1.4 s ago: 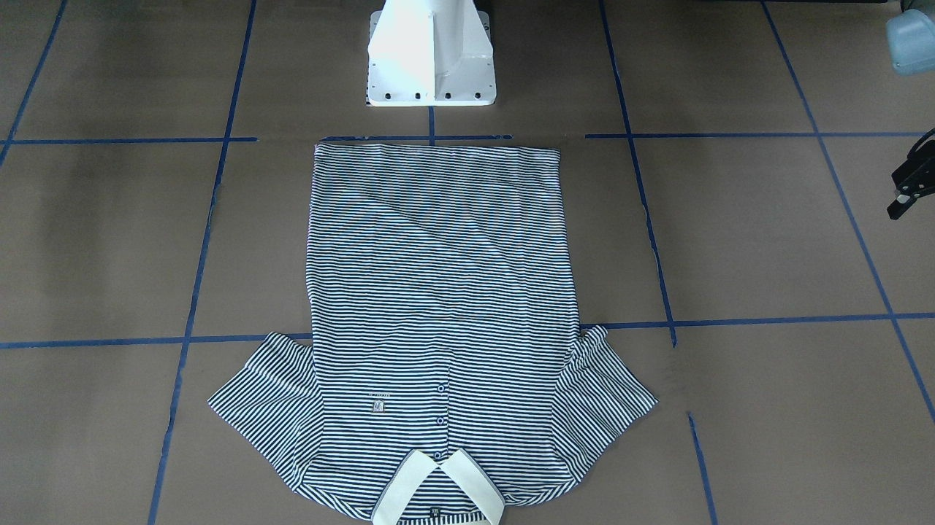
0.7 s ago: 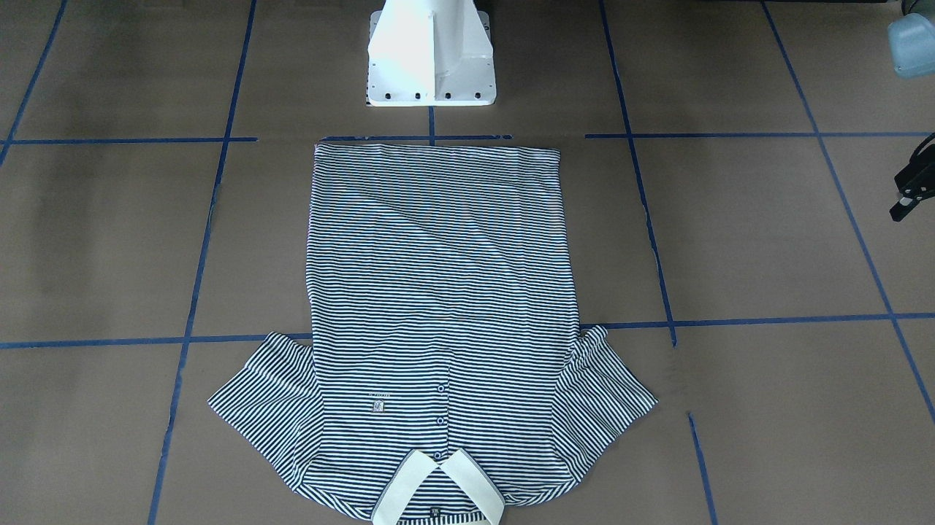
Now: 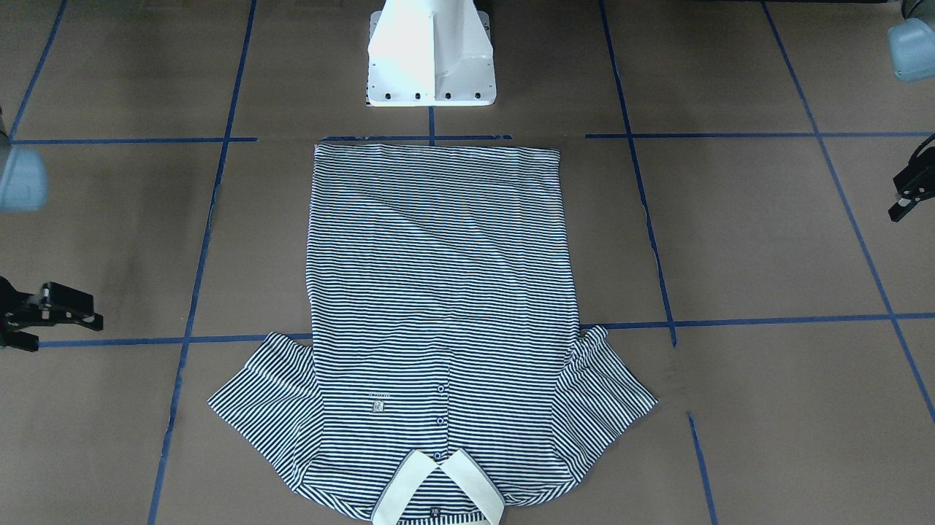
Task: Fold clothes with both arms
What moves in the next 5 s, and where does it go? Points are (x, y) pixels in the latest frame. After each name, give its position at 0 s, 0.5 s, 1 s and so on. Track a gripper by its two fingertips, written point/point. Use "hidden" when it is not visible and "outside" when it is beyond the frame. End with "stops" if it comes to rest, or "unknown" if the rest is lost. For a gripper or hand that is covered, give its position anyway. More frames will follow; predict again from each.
robot's left gripper: outside/(895, 218) outside/(893, 216) outside/(889, 212) outside/(888, 211) outside/(888, 210) outside/(887, 207) outside/(886, 197) outside/(881, 190) (909, 209)/(849, 185) (805, 275)/(747, 254) (723, 359)/(670, 352)
robot's right gripper: (97, 322)/(37, 342) (184, 389)/(123, 393) (232, 412)/(182, 403) (238, 408)/(196, 399) (231, 406)/(208, 401) (233, 401)/(233, 401) (306, 397)/(305, 397) (365, 416)/(365, 415) (395, 433)/(377, 427) (379, 447)/(319, 427) (249, 427)/(194, 409)

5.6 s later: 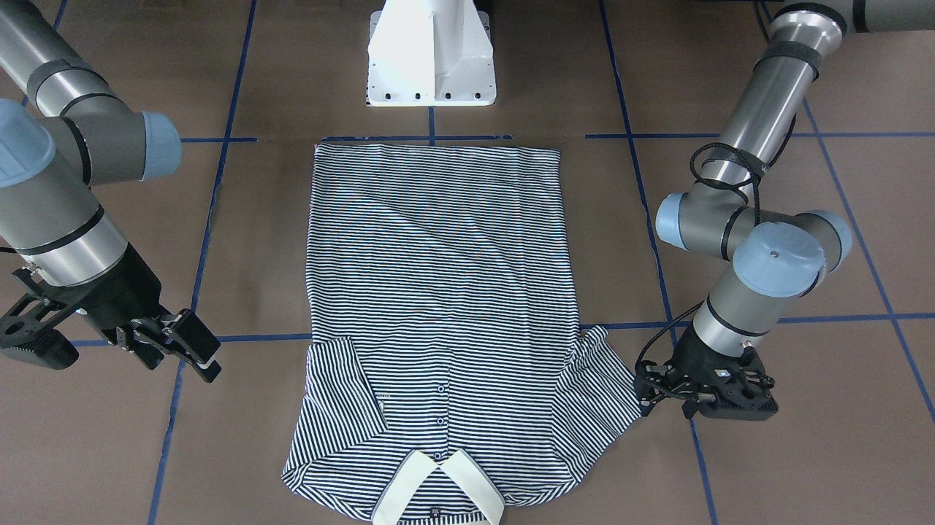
robot's left gripper: (684, 415)/(644, 412) (675, 423)/(638, 421) (668, 415)/(635, 413) (667, 408)/(639, 405) (662, 406)/(640, 404) (620, 393)/(620, 393) (549, 390)/(548, 390) (526, 414)/(526, 414) (525, 397)/(509, 396) (538, 323)/(502, 315) (548, 295)/(513, 285)
robot's right gripper: (213, 377)/(160, 365) (211, 382)/(158, 370) (215, 383)/(162, 372) (218, 383)/(165, 371) (220, 382)/(166, 370) (224, 382)/(171, 370) (233, 379)/(179, 368) (239, 378)/(185, 367) (293, 355)/(244, 346) (386, 263)/(345, 258) (388, 179)/(353, 170)

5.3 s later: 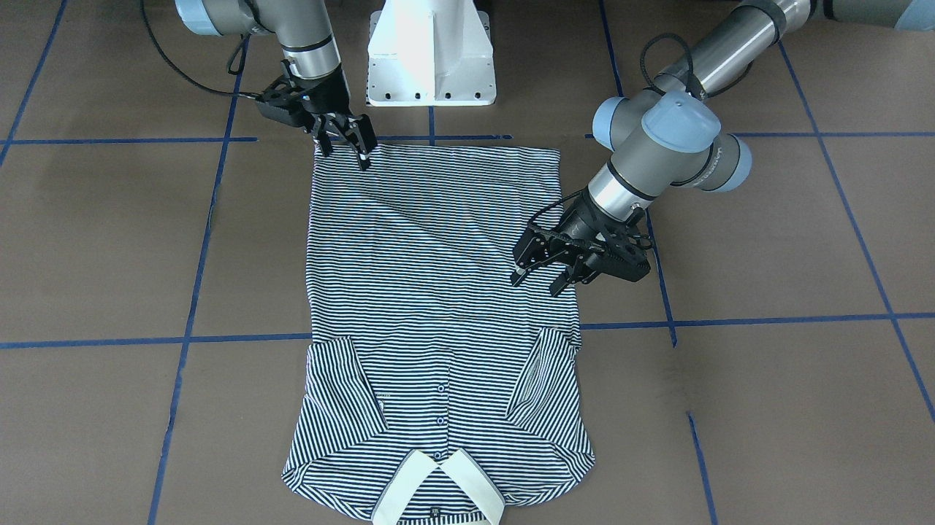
robot's left gripper: (550, 294)/(514, 284) (551, 294)/(513, 283) (551, 294)/(513, 284) (553, 295)/(514, 284) (554, 295)/(514, 284) (552, 249)/(517, 241) (545, 168)/(516, 169) (562, 153)/(536, 159) (569, 154)/(546, 160) stops
robot's right gripper: (352, 164)/(318, 151) (341, 154)/(311, 139) (343, 154)/(316, 139) (336, 155)/(316, 144) (326, 151)/(325, 150) (329, 140)/(328, 140) stops

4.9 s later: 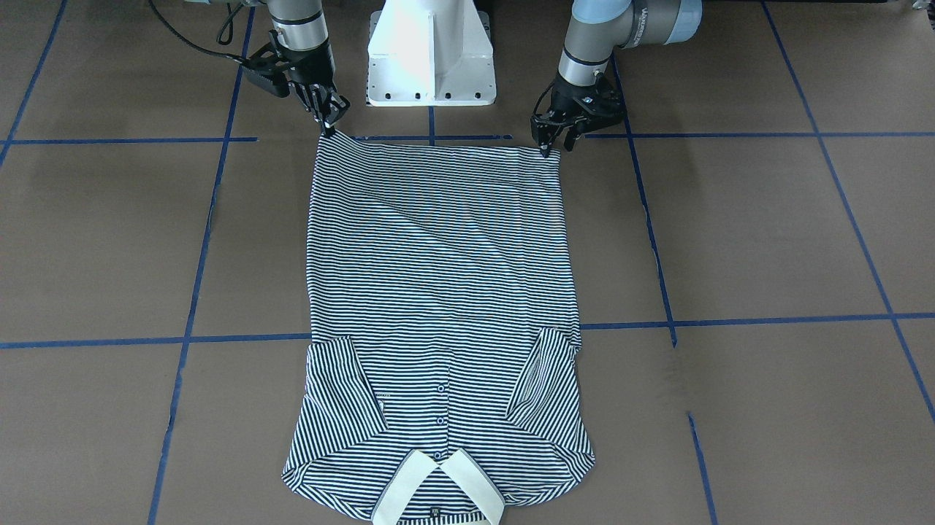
striped polo shirt with white collar: (440, 338) (440, 338) (440, 336) (440, 325) (440, 311) (440, 301) (441, 316) (442, 332) stops
robot's left gripper: (566, 152)/(544, 158) (562, 152)/(544, 156) (548, 150)/(548, 150) (531, 100)/(531, 100) (525, 69)/(525, 69) (537, 155)/(537, 155) (566, 257)/(565, 257) (599, 326)/(598, 326) (597, 356)/(596, 356) (597, 366)/(595, 367) (593, 348)/(584, 349)
robot's right gripper: (330, 136)/(330, 136) (330, 136)/(330, 135) (331, 135)/(330, 135) (323, 103)/(322, 103) (316, 83)/(315, 83) (325, 174)/(324, 173) (305, 299)/(304, 299) (292, 376)/(291, 376) (299, 402)/(298, 401) (314, 407)/(295, 396) (310, 369)/(286, 356)

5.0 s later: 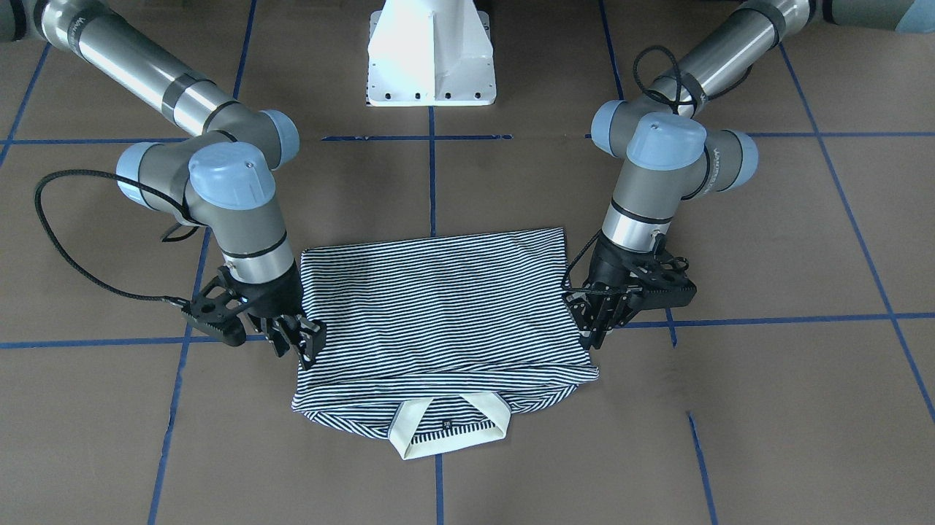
striped polo shirt with white collar: (441, 337) (441, 337) (441, 337) (439, 332) (421, 296) (404, 260) (392, 235) (381, 211) (370, 187) stops
robot's left gripper: (593, 348)/(584, 349) (598, 344)/(587, 345) (604, 346)/(593, 347) (606, 347)/(595, 349) (607, 348)/(596, 349) (604, 347)/(593, 349) (581, 343)/(573, 343) (546, 289)/(518, 284) (539, 214)/(500, 211) (529, 188)/(499, 191) (529, 181)/(500, 185)
robot's right gripper: (310, 369)/(286, 356) (311, 301)/(287, 287) (317, 268)/(294, 254) (317, 262)/(296, 250) (314, 251)/(313, 251) (313, 153)/(312, 152) (313, 66)/(309, 65) (317, 87)/(290, 79) (276, 188)/(249, 173) (259, 221)/(231, 204) (259, 224)/(229, 205)

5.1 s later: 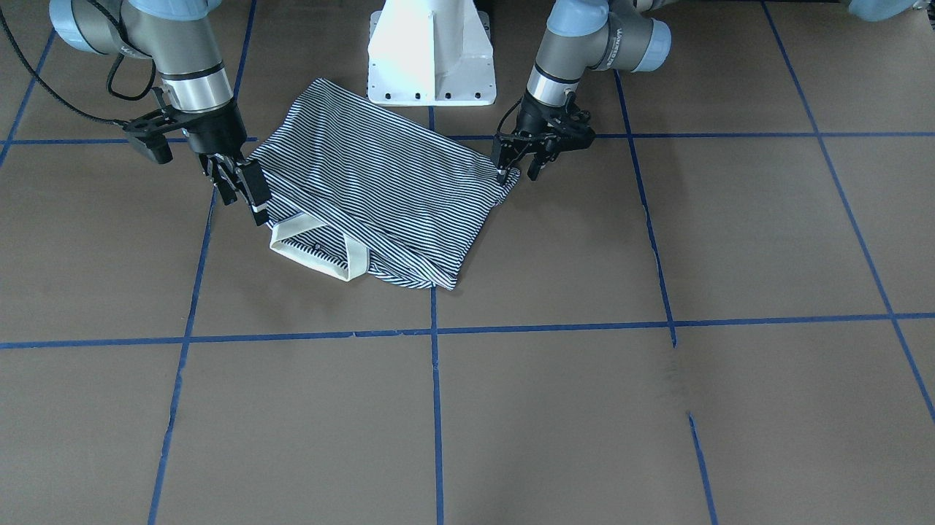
striped polo shirt with white collar: (374, 187) (375, 187) (375, 187) (382, 193) (424, 235) (466, 277) (477, 289) (482, 297) (488, 305) stops
robot's left gripper: (529, 181)/(501, 185) (526, 180)/(503, 184) (518, 182)/(510, 184) (523, 178)/(523, 178) (559, 237)/(559, 237) (583, 377)/(582, 377) (606, 434)/(602, 434) (611, 376)/(577, 377) (607, 361)/(573, 360) stops
robot's right gripper: (262, 224)/(233, 205) (272, 221)/(242, 203) (274, 220)/(244, 202) (277, 218)/(247, 200) (278, 216)/(248, 199) (279, 215)/(248, 198) (305, 214)/(274, 200) (407, 203)/(365, 194) (453, 190)/(403, 189) (447, 185)/(399, 185) (431, 182)/(385, 181)

